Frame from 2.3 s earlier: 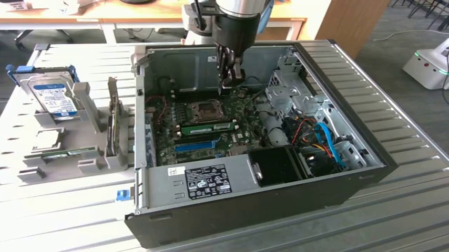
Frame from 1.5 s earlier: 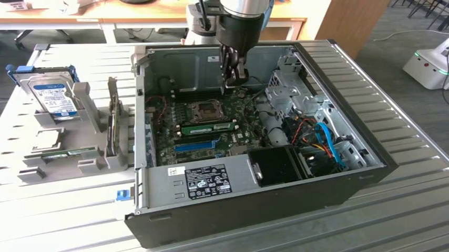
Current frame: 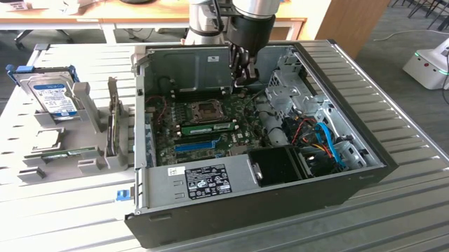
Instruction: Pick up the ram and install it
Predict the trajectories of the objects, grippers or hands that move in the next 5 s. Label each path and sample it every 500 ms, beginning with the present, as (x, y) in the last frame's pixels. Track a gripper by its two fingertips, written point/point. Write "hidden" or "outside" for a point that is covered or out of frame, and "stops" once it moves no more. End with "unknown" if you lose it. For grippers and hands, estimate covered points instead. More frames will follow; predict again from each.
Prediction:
black robot gripper: (232, 93)/(232, 90) (233, 94)/(233, 91) (233, 95)/(233, 92) (234, 96)/(234, 93) (233, 98)/(233, 95) (232, 100)/(232, 97) (232, 102)/(232, 99) (232, 104)/(232, 101) (232, 105)/(232, 102) stops

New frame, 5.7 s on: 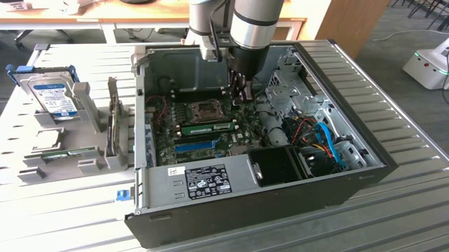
black robot gripper: (232, 110)/(232, 107) (232, 111)/(232, 108) (231, 113)/(231, 110) (231, 114)/(231, 111) (231, 115)/(231, 113) (231, 117)/(231, 114) (231, 118)/(231, 115) stops

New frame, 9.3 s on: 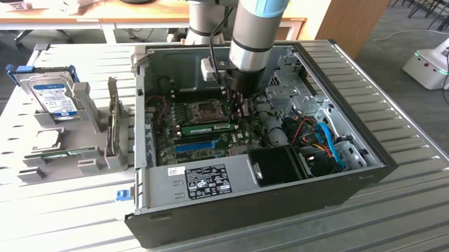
black robot gripper: (232, 125)/(232, 122) (232, 126)/(232, 123) (232, 126)/(232, 123) (232, 126)/(232, 123) (232, 125)/(232, 122) (232, 123)/(232, 120) (232, 121)/(232, 118) (231, 120)/(231, 117) (229, 120)/(229, 117) (224, 120)/(224, 118) (219, 121)/(219, 118)

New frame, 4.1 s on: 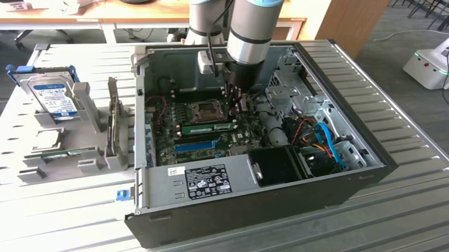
black robot gripper: (229, 120)/(229, 117) (223, 120)/(223, 118) (218, 121)/(218, 118) (212, 122)/(212, 119) (207, 122)/(207, 120) (202, 123)/(202, 120) (198, 123)/(198, 120) stops

